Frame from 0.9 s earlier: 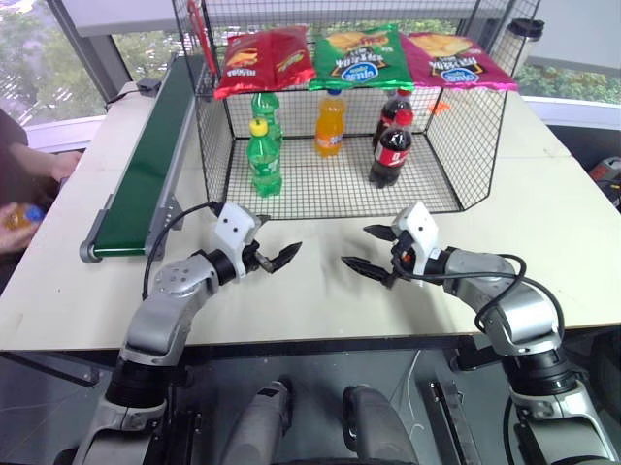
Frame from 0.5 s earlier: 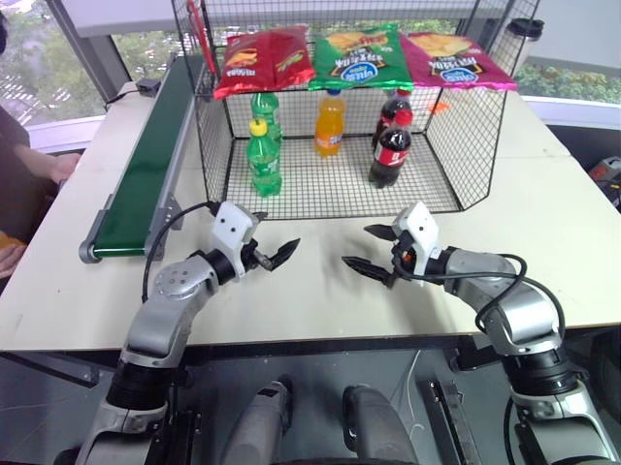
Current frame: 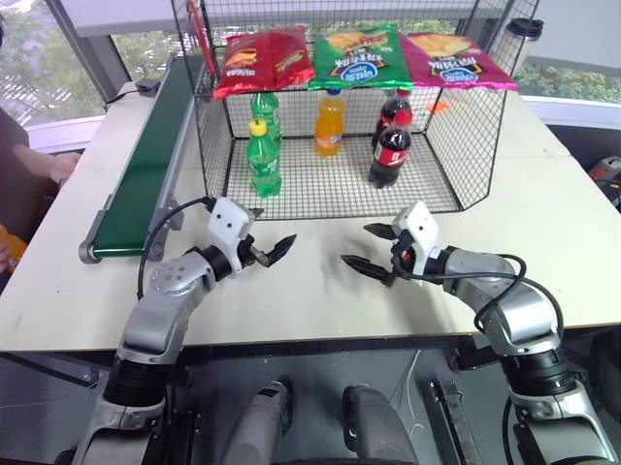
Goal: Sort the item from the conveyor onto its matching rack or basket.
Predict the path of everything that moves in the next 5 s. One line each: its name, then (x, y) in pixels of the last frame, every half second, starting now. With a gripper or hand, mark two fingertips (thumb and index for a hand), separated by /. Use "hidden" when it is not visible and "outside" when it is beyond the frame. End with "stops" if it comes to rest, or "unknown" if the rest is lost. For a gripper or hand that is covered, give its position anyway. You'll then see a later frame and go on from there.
orange soda bottle: (8, 248) (11, 240) (138, 75) (167, 52) (158, 71) (147, 92) (131, 122) (114, 154) (106, 182) (175, 196) (268, 205)
left gripper: (264, 209)/(297, 233) (263, 212)/(297, 236) (244, 198)/(282, 223) (235, 196)/(274, 220) (155, 183)/(204, 197) (94, 206)/(145, 212) (89, 207)/(138, 207) (95, 205)/(142, 207) (99, 205)/(150, 207) (174, 206)/(217, 218) (268, 215)/(298, 240)
right gripper: (363, 228)/(340, 256) (362, 227)/(340, 256) (358, 220)/(336, 251) (354, 217)/(333, 249) (339, 205)/(321, 244) (325, 205)/(310, 250) (333, 216)/(317, 257) (337, 221)/(321, 259) (339, 221)/(323, 259) (337, 211)/(319, 251) (334, 200)/(316, 240)
hand on the left: (3, 246)/(8, 263) (14, 229)/(22, 237) (132, 43)/(144, 54) (137, 4)/(160, 17) (62, 154)/(74, 161) outside outside outside outside outside (43, 191)/(53, 191)

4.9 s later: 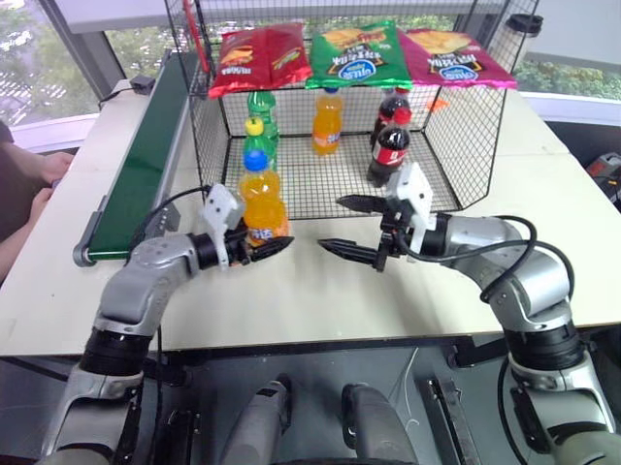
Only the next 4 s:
orange soda bottle: (263, 203) (287, 211) (311, 219) (316, 221) (324, 191) (336, 166) stops
left gripper: (264, 213)/(294, 237) (286, 222)/(313, 248) (308, 231)/(333, 259) (311, 227)/(337, 260) (281, 210)/(312, 238) (258, 201)/(295, 220) (258, 206)/(296, 224) (262, 215)/(299, 234) (267, 225)/(301, 244)
right gripper: (336, 201)/(317, 241) (329, 196)/(311, 234) (323, 191)/(304, 227) (321, 190)/(303, 224) (330, 162)/(310, 188) (344, 142)/(322, 159) (355, 155)/(332, 171) (365, 177)/(340, 198) (375, 200)/(349, 225)

